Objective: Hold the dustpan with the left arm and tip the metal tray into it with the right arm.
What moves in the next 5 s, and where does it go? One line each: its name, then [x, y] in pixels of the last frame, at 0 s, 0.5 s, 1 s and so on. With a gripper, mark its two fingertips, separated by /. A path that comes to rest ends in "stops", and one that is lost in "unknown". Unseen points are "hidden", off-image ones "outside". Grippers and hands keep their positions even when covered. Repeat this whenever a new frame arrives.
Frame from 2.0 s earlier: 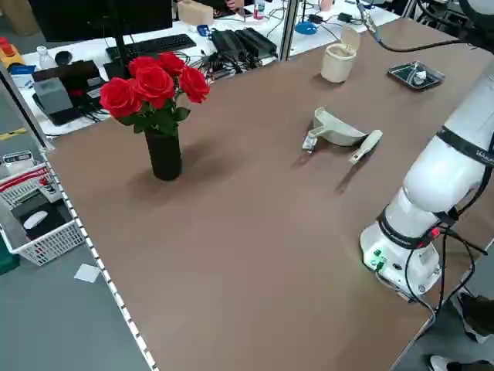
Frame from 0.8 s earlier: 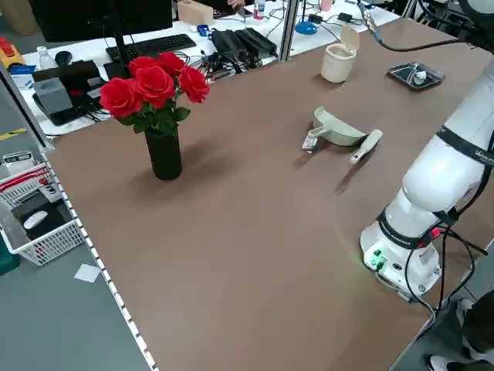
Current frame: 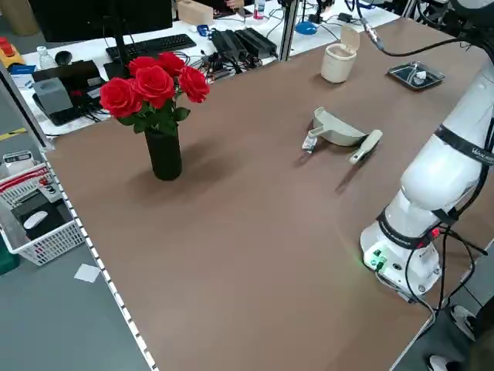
pale green dustpan: [336, 130] [336, 130] [336, 130] [336, 130] [336, 130] [336, 130] [336, 130] [336, 130] [340, 125] [347, 116] [353, 108]
metal tray: [416, 76] [416, 76] [416, 76] [416, 76] [416, 76] [416, 76] [415, 75] [414, 75] [413, 70] [411, 63] [410, 56]
small white scrap: [420, 77] [420, 77] [420, 77] [420, 77] [420, 77] [420, 77] [419, 76] [419, 75] [418, 70] [418, 63] [417, 55]
robot's left gripper: [316, 21]/[287, 19] [325, 50]/[298, 47] [322, 80]/[300, 72] [324, 107]/[306, 97] [330, 124]/[312, 113] [325, 133]/[308, 122] [324, 137]/[308, 126] [321, 138]/[311, 131] [319, 137]/[313, 133] [317, 125]/[310, 121] [330, 109]/[324, 105]
robot's right gripper: [450, 26]/[441, 30] [442, 41]/[433, 45] [438, 50]/[429, 55] [434, 61]/[425, 66] [432, 66]/[423, 70] [428, 69]/[423, 71] [425, 69]/[424, 69] [424, 68]/[423, 68] [422, 65]/[421, 65] [421, 59]/[421, 59] [422, 48]/[422, 48]

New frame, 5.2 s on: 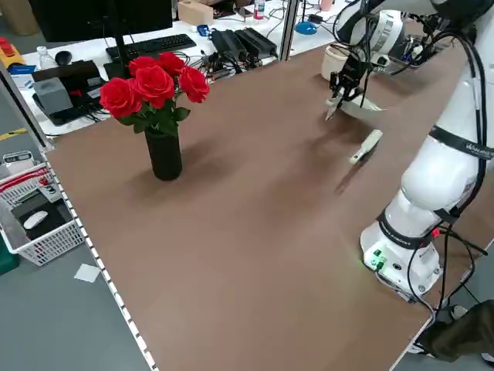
pale green dustpan: [356, 104] [365, 102] [375, 100] stops
metal tray: [409, 53] [407, 54] [404, 55] [403, 57] [403, 60] [404, 66] [406, 72] stops
robot's left gripper: [338, 107]/[332, 103] [363, 103]/[357, 100] [363, 103]/[357, 99] [369, 107]/[363, 103] stops
robot's right gripper: [423, 41]/[423, 41] [425, 26]/[424, 26] [424, 20]/[424, 19] [422, 22]/[421, 22] [423, 25]/[423, 26] [423, 30]/[422, 30] [427, 25]/[426, 26] [420, 30]/[419, 31] [422, 22]/[421, 23] [423, 18]/[422, 19] [425, 15]/[424, 16]

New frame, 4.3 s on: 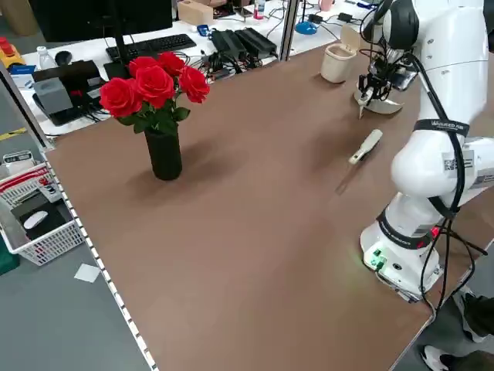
pale green dustpan: [377, 100] [377, 100] [377, 100] [376, 100] [375, 99] [374, 99] [374, 99] [367, 91] [359, 81] [351, 72] [344, 58]
metal tray: [403, 74] [403, 71] [404, 69] [404, 67] [404, 64] [404, 60] [404, 57] [407, 47] [409, 35] [412, 23] [416, 33]
robot's left gripper: [366, 106]/[360, 102] [366, 106]/[360, 102] [366, 106]/[360, 102] [366, 106]/[360, 102] [366, 106]/[360, 102] [366, 106]/[359, 103] [365, 106]/[359, 103] [365, 101]/[359, 98] [365, 92]/[358, 88] [348, 78]/[340, 74] [328, 57]/[321, 53]
robot's right gripper: [422, 20]/[421, 21] [425, 16]/[424, 17] [426, 11]/[425, 12] [430, 6]/[429, 7] outside/[434, 1] outside/[433, 1] outside outside outside outside [443, 10]/[442, 10]

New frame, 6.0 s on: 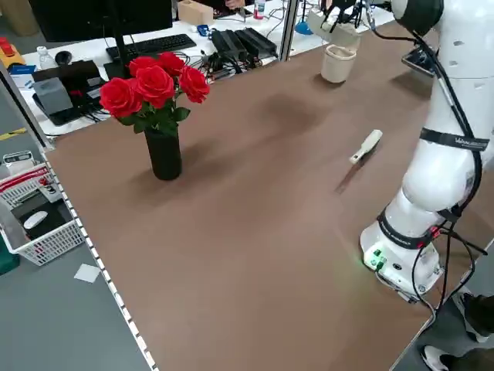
pale green dustpan: [333, 29] [334, 28] [335, 27] [334, 24] [334, 20] [333, 18] [333, 21] [333, 23] [335, 24] [337, 21] [340, 19]
metal tray: [427, 63] [424, 68] [421, 74] stops
robot's left gripper: [330, 32]/[323, 27] [329, 31]/[322, 25] [338, 30]/[332, 24] [339, 25]/[332, 19] [338, 18]/[333, 11] [337, 13]/[333, 6] [344, 15]/[341, 7] [338, 18]/[336, 9] [334, 27]/[333, 18] [347, 20]/[347, 11] [347, 13]/[348, 4]
robot's right gripper: [439, 52]/[439, 52] [434, 62]/[433, 62] [432, 66]/[432, 66] [431, 67]/[431, 67] [429, 70]/[429, 69] [431, 67]/[428, 64] [440, 46]/[436, 42] [441, 31]/[436, 27] [448, 8]/[440, 5] outside outside

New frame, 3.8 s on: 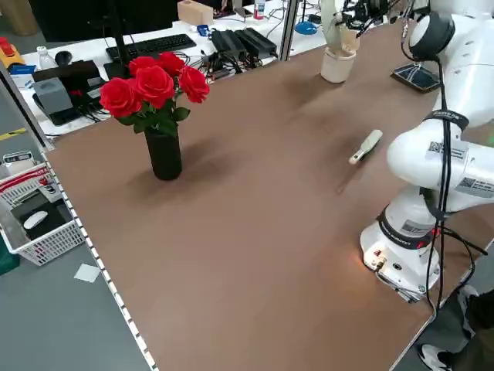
pale green dustpan: [333, 25] [336, 22] [339, 20] [342, 18] [340, 20] [336, 27] [330, 34] [325, 48] [319, 70] [322, 90] [327, 105]
robot's left gripper: [334, 26]/[332, 17] [342, 24]/[341, 16] [347, 15]/[348, 6] [346, 13]/[347, 3] [344, 17]/[342, 8] [336, 15]/[332, 8] [316, 21]/[310, 16] [312, 41]/[307, 36] [297, 66]/[291, 62] [302, 89]/[297, 84] [307, 109]/[302, 104]
robot's right gripper: [444, 19]/[438, 16] outside outside outside outside outside outside stops

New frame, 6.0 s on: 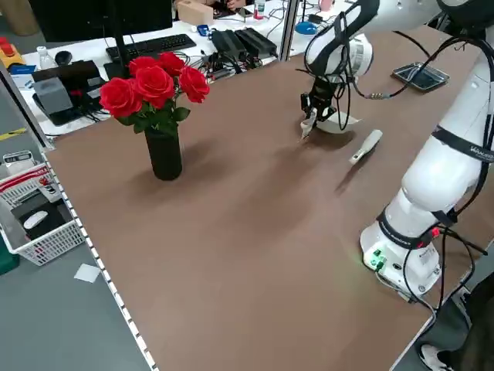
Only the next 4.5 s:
pale green dustpan: [330, 120] [331, 127] [331, 131] stops
robot's left gripper: [313, 127]/[306, 123] [319, 139]/[312, 136] [320, 140]/[313, 137] [324, 141]/[311, 135] [328, 110]/[306, 97] [321, 88]/[297, 82] [307, 22]/[283, 23] outside outside outside

